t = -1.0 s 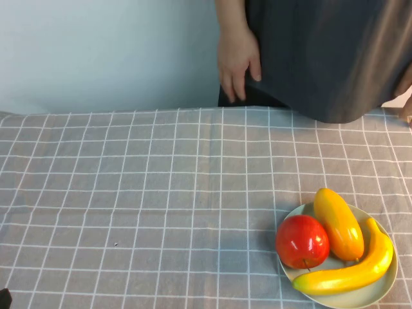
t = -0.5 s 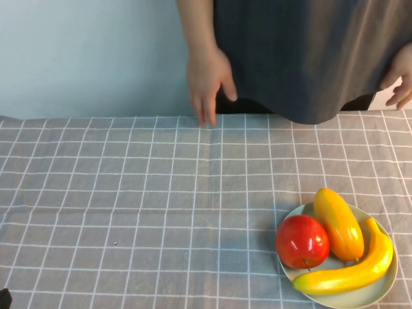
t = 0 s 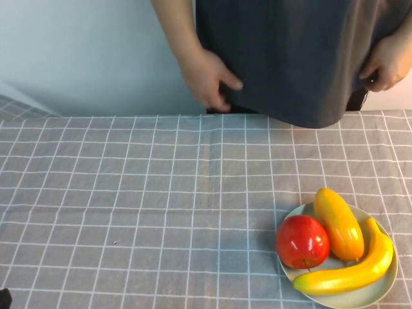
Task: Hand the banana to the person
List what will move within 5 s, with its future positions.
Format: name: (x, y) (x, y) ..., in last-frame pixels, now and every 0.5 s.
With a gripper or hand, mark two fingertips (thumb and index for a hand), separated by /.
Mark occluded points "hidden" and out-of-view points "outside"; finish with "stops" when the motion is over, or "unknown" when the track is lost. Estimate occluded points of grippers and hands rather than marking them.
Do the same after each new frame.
yellow banana: (353, 270) (353, 270) (353, 270) (353, 270) (353, 270) (353, 270) (353, 270) (360, 263) (370, 254) (409, 167) (327, 86)
red apple: (303, 241) (303, 241) (303, 241) (303, 241) (303, 241) (303, 241) (301, 240) (301, 236) (301, 231) (300, 241) (300, 241)
hand on the left: (240, 87)/(227, 109) (212, 99)/(202, 109) (216, 98)/(208, 112) (214, 101)/(205, 115) (212, 104)/(203, 118) (210, 106)/(200, 121) (210, 107)/(201, 122) (188, 128)/(199, 155) (161, 154)/(196, 196) (173, 158)/(213, 201) (191, 159)/(236, 201)
hand on the right: (361, 77)/(370, 88) (380, 84)/(389, 91) (365, 84)/(370, 96) (369, 83)/(374, 94) (373, 82)/(379, 92) (377, 81)/(383, 89) (373, 81)/(379, 89) (373, 79)/(379, 88) (374, 78)/(380, 87) (373, 76)/(378, 85) (375, 75)/(381, 84)
robot's right gripper: outside outside outside outside (386, 305)/(387, 303) (351, 294)/(345, 260) (344, 293)/(335, 263) (339, 294)/(334, 273) (355, 288)/(354, 269) outside (328, 102)/(333, 75)

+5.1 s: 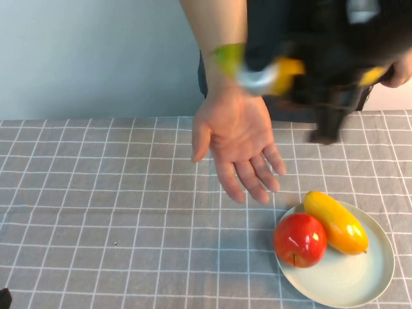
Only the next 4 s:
yellow banana: (310, 70) (237, 105) (225, 112) (217, 118) (215, 129) (213, 137) (213, 138) (213, 142) (213, 145)
hand on the left: (195, 160)/(241, 201) (181, 152)/(242, 179) (172, 148)/(224, 162) (164, 146)/(212, 157) (174, 135)/(205, 158) (195, 131)/(200, 163) (196, 133)/(200, 163) (193, 138)/(200, 167) (192, 142)/(201, 169)
hand on the right: (375, 75)/(381, 84) (377, 76)/(382, 84) outside (374, 79)/(380, 88) outside (369, 77)/(374, 86) (368, 77)/(373, 86) (366, 79)/(372, 87) (365, 80)/(371, 88)
robot's right gripper: (285, 102)/(287, 75) (229, 134)/(229, 111) (220, 138)/(224, 95) (311, 109)/(313, 107) (388, 133)/(388, 133) outside outside outside outside

